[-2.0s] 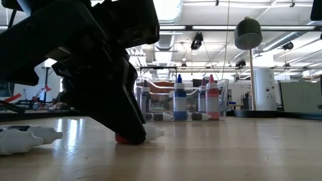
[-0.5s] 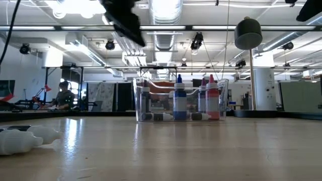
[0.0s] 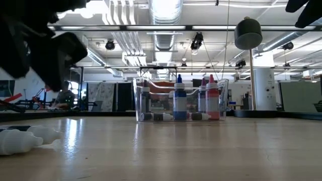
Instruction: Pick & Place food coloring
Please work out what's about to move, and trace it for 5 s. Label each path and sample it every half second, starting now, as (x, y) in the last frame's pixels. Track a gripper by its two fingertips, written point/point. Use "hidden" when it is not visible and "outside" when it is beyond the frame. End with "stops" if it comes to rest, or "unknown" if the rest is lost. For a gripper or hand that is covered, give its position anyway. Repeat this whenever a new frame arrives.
small dark purple food coloring bottle: (29, 135) (29, 135) (26, 133) (22, 132) (17, 131) (21, 131) (27, 131) (36, 130) (39, 129) (35, 129) (33, 130)
robot's left gripper: (59, 87)/(30, 79) (65, 128)/(42, 129) (65, 135)/(52, 141) (66, 121)/(63, 122) (56, 96)/(32, 97) (29, 118)/outside (41, 125)/(14, 129) (46, 124)/(18, 128) (34, 123)/(36, 116) (46, 135)/(58, 128) (56, 127)/(66, 122)
robot's right gripper: (290, 13)/(298, 27) (291, 14)/(300, 27) (292, 15)/(301, 29) (292, 24)/(302, 36) (292, 25)/(302, 37) (291, 26)/(301, 38) (291, 28)/(301, 39) (291, 29)/(301, 40) (291, 29)/(301, 40) (291, 29)/(301, 40) (291, 32)/(301, 42)

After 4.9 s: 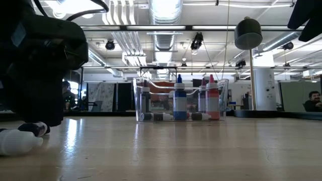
small dark purple food coloring bottle: (33, 130) (32, 130) (32, 130) (32, 130) (32, 130) (35, 129) (86, 102) (140, 71) (156, 99) (153, 117) (153, 117)
robot's left gripper: (48, 132)/(59, 126) (69, 97)/(47, 97) (60, 124)/(26, 131) (50, 127)/(24, 132) (50, 127)/(25, 131) (39, 131)/(23, 134) (55, 123)/(46, 124) (151, 42)/(152, 41) (156, 60)/(158, 59) (118, 42)/(111, 35) (50, 60)/(25, 44)
robot's right gripper: (291, 30)/(301, 40) (292, 35)/(302, 45) (293, 36)/(303, 46) (296, 42)/(306, 51) (297, 43)/(307, 51) (300, 44)/(310, 52) (300, 44)/(311, 52) (284, 18)/(296, 28) (282, 18)/(296, 27) (282, 18)/(296, 28) (280, 17)/(294, 31)

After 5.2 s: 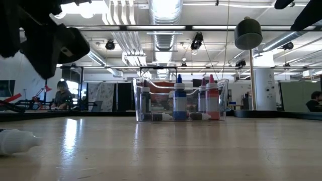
small dark bottle with white cap: (6, 142) (6, 142) (8, 141) (10, 140) (22, 131) (78, 92) (134, 52) (151, 88) (151, 116) stops
robot's left gripper: (46, 73)/(17, 58) (59, 121)/(34, 117) (50, 128)/(23, 132) (33, 139)/outside (40, 149)/(14, 160) (45, 142)/(34, 146) (138, 51)/(138, 50) (156, 53)/(158, 51) (144, 12)/(147, 3) outside outside
robot's right gripper: (278, 11)/(293, 30) (297, 17)/(313, 36) (310, 16)/outside (310, 21)/outside (309, 22)/(321, 38) (304, 24)/(316, 39) outside/(282, 4) outside/(263, 9) outside/(264, 7) outside outside

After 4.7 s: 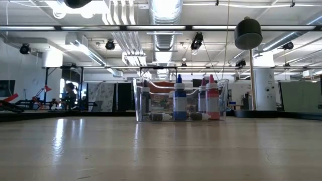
robot's left gripper: outside outside outside (100, 3)/outside (91, 29)/(85, 14) (79, 76)/(74, 67) (82, 49)/(76, 38) (81, 52)/(76, 41) stops
robot's right gripper: outside outside outside outside/(244, 11) (255, 46)/(250, 54) (263, 71)/(258, 78) (254, 51)/(251, 58) (247, 46)/(245, 54) (248, 45)/(246, 52) stops

